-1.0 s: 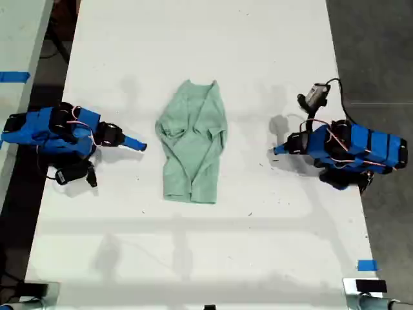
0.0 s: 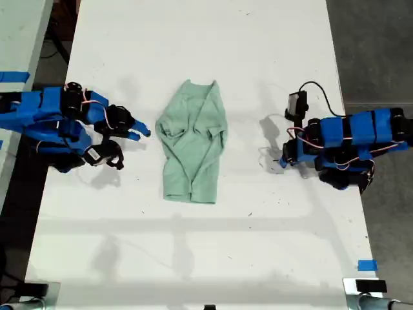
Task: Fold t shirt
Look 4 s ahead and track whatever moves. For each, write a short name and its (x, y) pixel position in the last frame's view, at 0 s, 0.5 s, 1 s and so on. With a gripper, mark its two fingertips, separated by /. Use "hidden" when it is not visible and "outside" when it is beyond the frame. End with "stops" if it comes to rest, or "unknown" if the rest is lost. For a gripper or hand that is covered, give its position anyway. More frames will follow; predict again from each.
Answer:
robot's left gripper: (142, 139)/(147, 137) (162, 170)/(170, 172) (161, 173)/(169, 175) (164, 172)/(171, 174) (161, 167)/(167, 168) (151, 159)/(156, 159) (134, 152)/(136, 152) (135, 161)/(138, 159) (113, 194)/(115, 197)
robot's right gripper: (271, 155)/(267, 155) (232, 167)/(219, 168) (204, 160)/(198, 162) (206, 156)/(199, 158) (216, 155)/(210, 157) (224, 153)/(218, 154) (257, 139)/(252, 139) (287, 155)/(282, 154) (286, 151)/(283, 150)

